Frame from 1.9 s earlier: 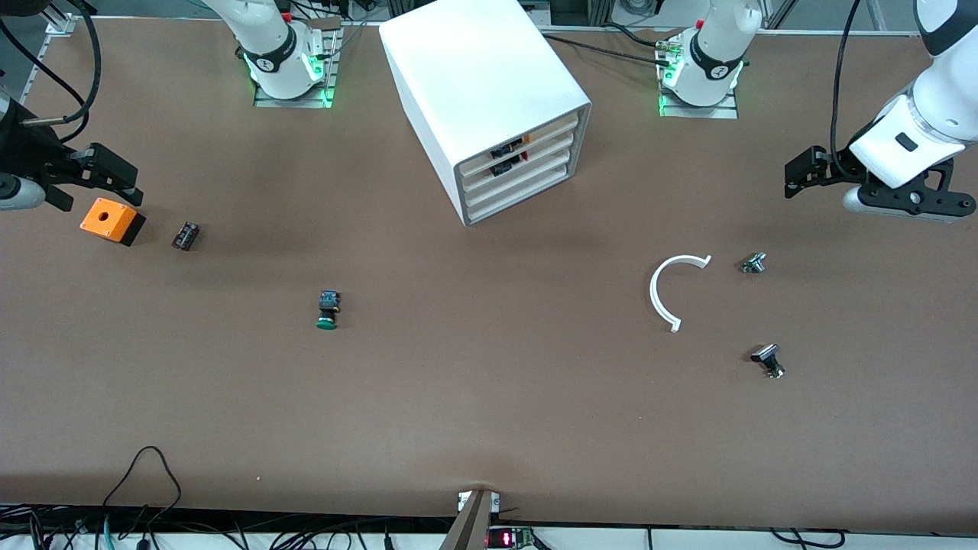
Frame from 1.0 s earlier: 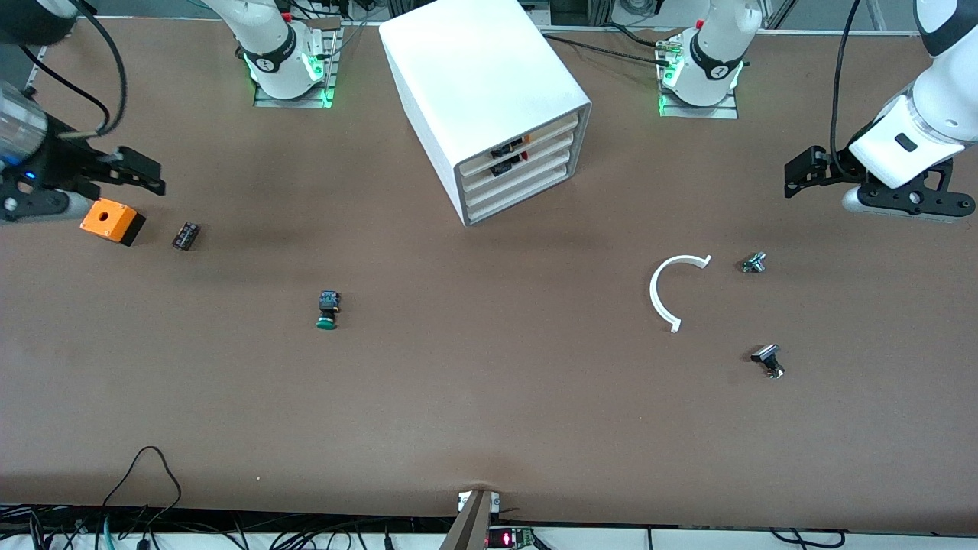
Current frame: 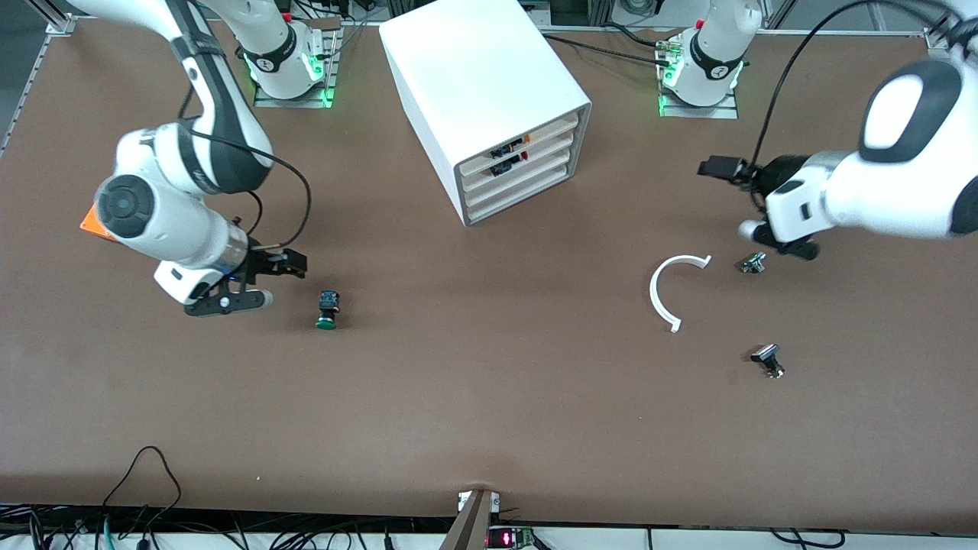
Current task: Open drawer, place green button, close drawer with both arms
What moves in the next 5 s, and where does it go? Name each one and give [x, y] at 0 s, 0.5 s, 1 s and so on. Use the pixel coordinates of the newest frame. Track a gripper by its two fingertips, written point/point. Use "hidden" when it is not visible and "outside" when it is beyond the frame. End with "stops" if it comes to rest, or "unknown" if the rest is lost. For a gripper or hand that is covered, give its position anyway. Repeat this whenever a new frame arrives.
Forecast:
green push button: [329, 310] [329, 310] [334, 312] [348, 316] [362, 320] [390, 313] [446, 284] [501, 256] [528, 239] stops
white drawer: [504, 160] [504, 160] [504, 160] [504, 160] [504, 160] [507, 166] [516, 181] [525, 197] stops
robot's left gripper: [702, 168]/[741, 184] [627, 215]/[647, 234] [571, 209]/[579, 230] [550, 185]/[555, 204] [533, 168]/[535, 184] [531, 170]/[531, 175] [544, 198]/[545, 202] [556, 223]/[557, 228] [571, 225]/[577, 242] [597, 219]/[622, 237] [622, 238]/[664, 247]
robot's right gripper: [253, 279]/[298, 273] [295, 298]/[335, 291] [311, 305]/[344, 300] [327, 304]/[344, 301] [332, 317]/[350, 313] [402, 298]/[420, 299] [453, 277]/[472, 284] [502, 256]/[519, 266] [527, 232]/[542, 242] [533, 223]/[549, 235] [506, 234]/[543, 255]

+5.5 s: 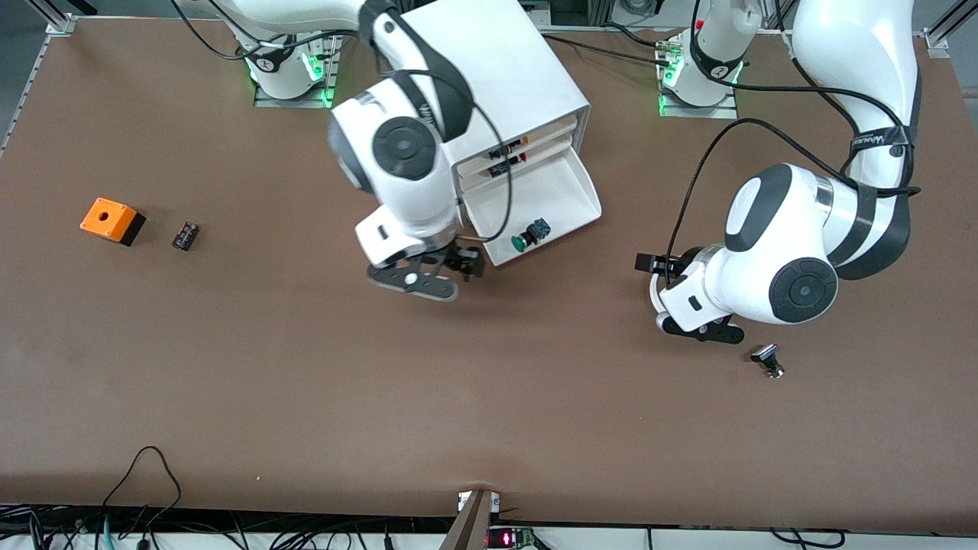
green push button: [532, 234] [532, 234] [532, 234] [532, 234] [529, 229] [519, 214] [511, 199] [505, 187] stops
white drawer: [529, 203] [529, 203] [529, 203] [529, 203] [526, 199] [518, 184] [511, 171] [506, 163] stops
robot's left gripper: [644, 262]/[691, 270] [591, 282]/[631, 275] [553, 267]/[589, 256] [538, 246]/[572, 235] [546, 251]/[579, 239] [536, 241]/[571, 229] [518, 214]/[554, 205] [514, 202]/[551, 193] [511, 194]/[547, 184] [524, 212]/[563, 201] [584, 247]/[629, 242]
robot's right gripper: [416, 264]/[464, 276] [283, 289]/[338, 292] [194, 268]/[251, 267] [129, 223]/[185, 226] [116, 173]/[175, 178] [119, 178]/[179, 183] [129, 200]/[186, 204] [120, 212]/[177, 216] stops

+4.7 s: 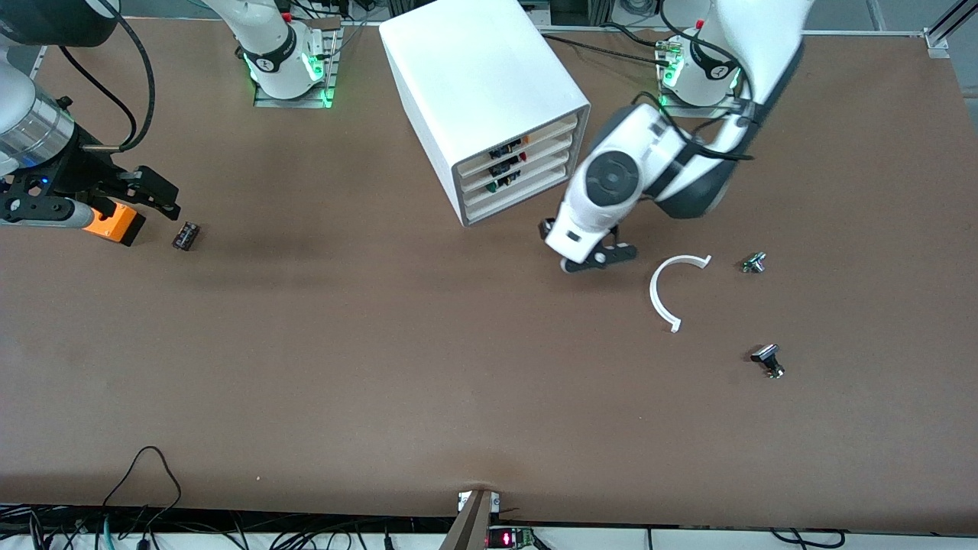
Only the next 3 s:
robot's left gripper: [555, 233]/[597, 224] [606, 249]/[654, 250] [693, 240]/[747, 252] [771, 216]/[827, 231] [781, 203]/[840, 214] [798, 192]/[857, 204] [817, 205]/[875, 216]

